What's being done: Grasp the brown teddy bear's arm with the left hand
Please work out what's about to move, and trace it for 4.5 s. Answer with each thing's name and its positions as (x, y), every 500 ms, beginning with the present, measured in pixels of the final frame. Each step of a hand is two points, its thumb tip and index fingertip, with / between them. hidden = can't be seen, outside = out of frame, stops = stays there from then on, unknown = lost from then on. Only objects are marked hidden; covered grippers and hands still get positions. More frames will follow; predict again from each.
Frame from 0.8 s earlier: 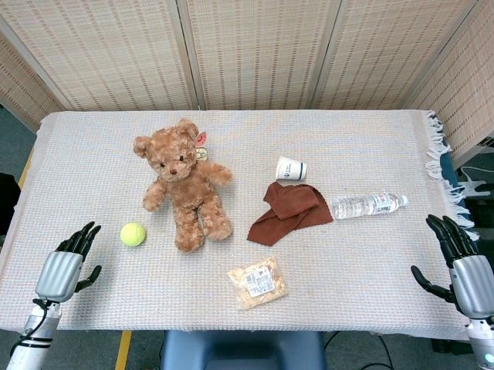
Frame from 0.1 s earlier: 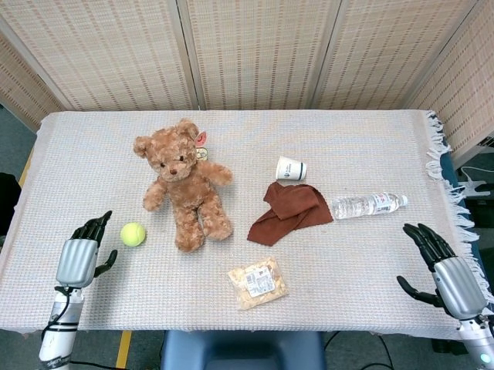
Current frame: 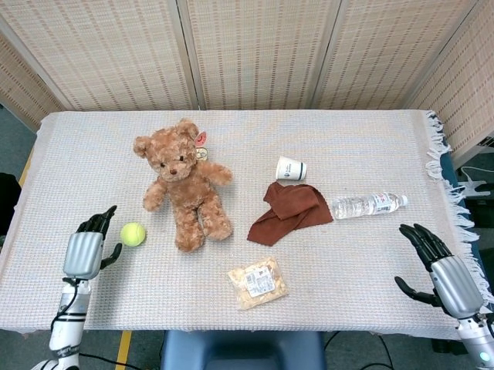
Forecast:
left robot hand: (120, 244)/(116, 206) (128, 229)/(123, 198) (139, 218)/(133, 191) (151, 215)/(146, 189) (155, 211)/(150, 188) (152, 207)/(148, 188) (151, 206)/(147, 189) (155, 213)/(149, 196) (155, 208)/(151, 192) (156, 206)/(153, 190)

